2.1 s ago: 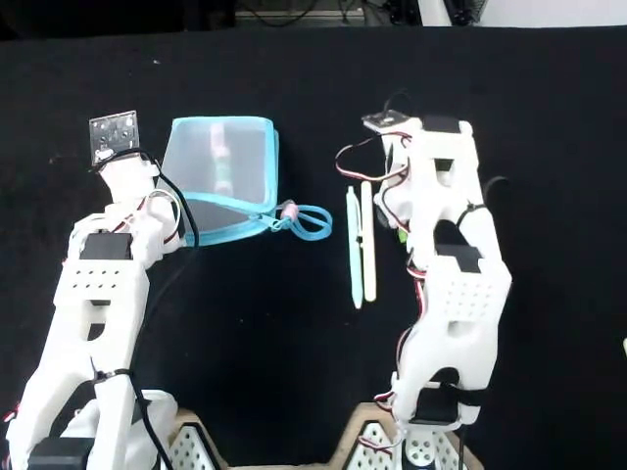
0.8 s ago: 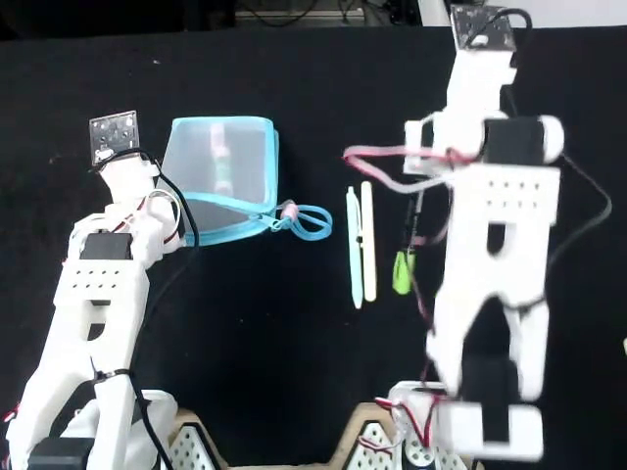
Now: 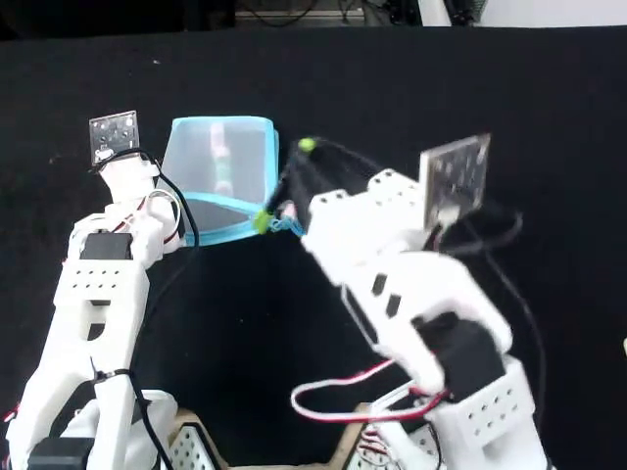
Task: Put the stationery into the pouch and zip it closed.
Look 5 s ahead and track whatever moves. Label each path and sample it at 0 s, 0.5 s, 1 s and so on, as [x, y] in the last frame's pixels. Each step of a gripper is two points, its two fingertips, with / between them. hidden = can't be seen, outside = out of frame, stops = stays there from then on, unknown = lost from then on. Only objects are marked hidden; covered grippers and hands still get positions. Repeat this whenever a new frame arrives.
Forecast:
green and black pen: [283, 186] [239, 205] [228, 208] [214, 226] [200, 220] [198, 194] [204, 165] [205, 160] stops
right gripper: [296, 147]/[315, 139] [240, 180]/[254, 170] [238, 199]/[251, 189] [230, 248]/[243, 237] [214, 252]/[228, 240] [221, 241]/[241, 225] [246, 238]/[278, 217] [347, 191]/[388, 185] [378, 177]/[422, 177] [363, 198]/[405, 195] [360, 210]/[398, 207]

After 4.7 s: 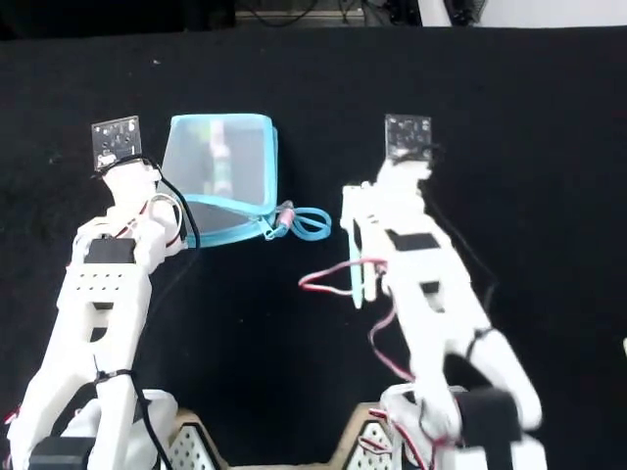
cream and lavender pen: [368, 241] [368, 241] [368, 241] [368, 241] [377, 240] [391, 238] [406, 236] [423, 245] [422, 249] stops
right gripper: [362, 207]/[402, 204] [359, 212]/[395, 210] [360, 211]/[391, 209] [360, 209]/[386, 206] [367, 206]/[388, 203] [379, 202]/[397, 200] [392, 199]/[406, 196] [406, 213]/[419, 210] [406, 217]/[419, 213] stops

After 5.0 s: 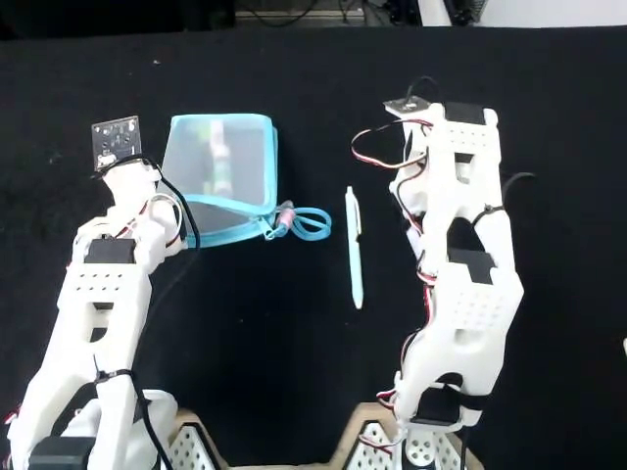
cream and lavender pen: [422, 251] [419, 251] [435, 254] [450, 257] [449, 269] [434, 282] [427, 282] [425, 279] [423, 274] [422, 268] [424, 261]
right gripper: [407, 222]/[420, 218] [404, 223]/[417, 219] [424, 221]/[438, 219] [444, 220]/[458, 219] [442, 237]/[458, 236] [424, 253]/[440, 250] [416, 257]/[432, 254] [414, 253]/[430, 250] [412, 245]/[428, 242] [411, 239]/[427, 236] [412, 221]/[430, 219]

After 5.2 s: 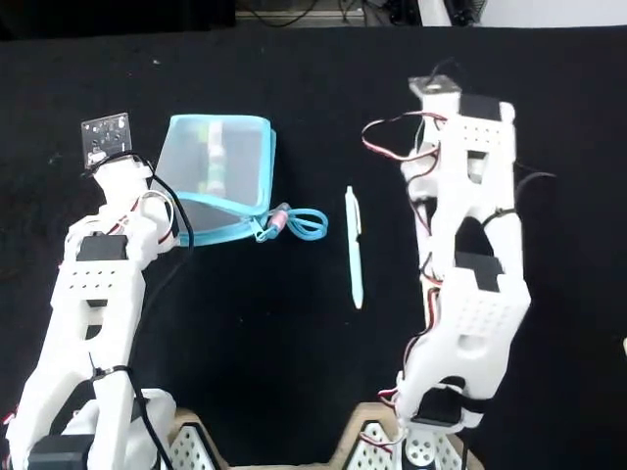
cream and lavender pen: [426, 258] [425, 259] [424, 260] [424, 261] [423, 261] [423, 262] [424, 254] [428, 233] [428, 212] [408, 199] [351, 195]
right gripper: [413, 211]/[433, 209] [413, 215]/[436, 213] [416, 209]/[440, 208] [418, 203]/[443, 202] [417, 202]/[443, 202] [413, 213]/[435, 212] [416, 209]/[434, 208] [427, 180]/[444, 181] [435, 152]/[452, 154] [415, 138]/[433, 139] [352, 142]/[372, 138]

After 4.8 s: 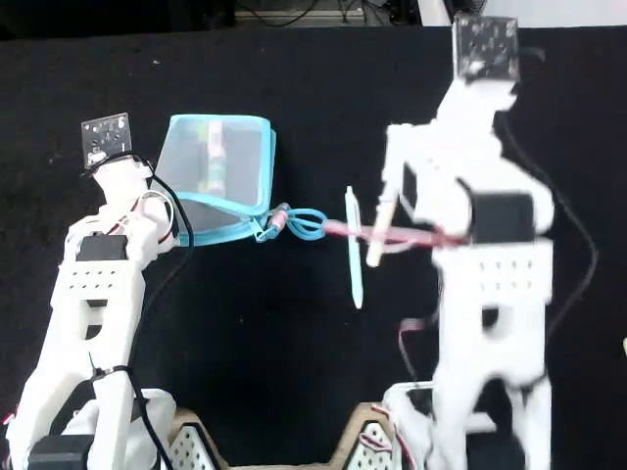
cream and lavender pen: [386, 197] [298, 193] [226, 208] [214, 204] [200, 215] [194, 227] [203, 235] [202, 227] [194, 189] [192, 180] [192, 180]
right gripper: [389, 136]/[409, 135] [298, 151]/[317, 142] [221, 188]/[235, 176] [214, 195]/[227, 183] [204, 222]/[218, 211] [204, 255]/[219, 245] [218, 266]/[232, 254] [210, 256]/[227, 243] [191, 250]/[216, 228] [290, 207]/[312, 190] [350, 212]/[380, 207]

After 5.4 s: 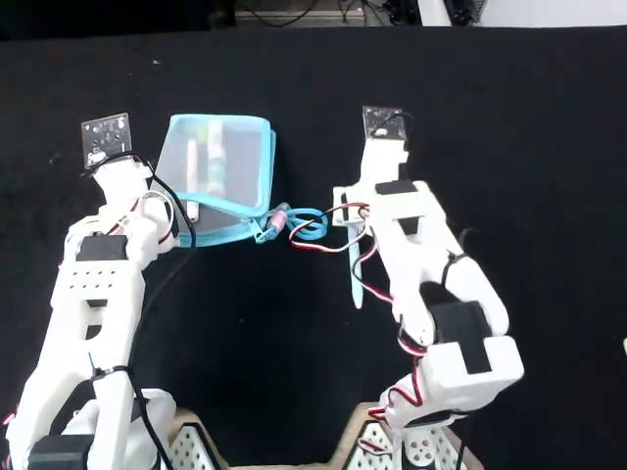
right gripper: [345, 220]/[373, 214] [345, 220]/[373, 214] [345, 220]/[373, 214] [351, 213]/[380, 207] [350, 211]/[378, 205] [346, 210]/[374, 204] [346, 210]/[374, 204] [346, 211]/[374, 206] [341, 215]/[369, 209] [341, 215]/[367, 210] [344, 211]/[362, 207]

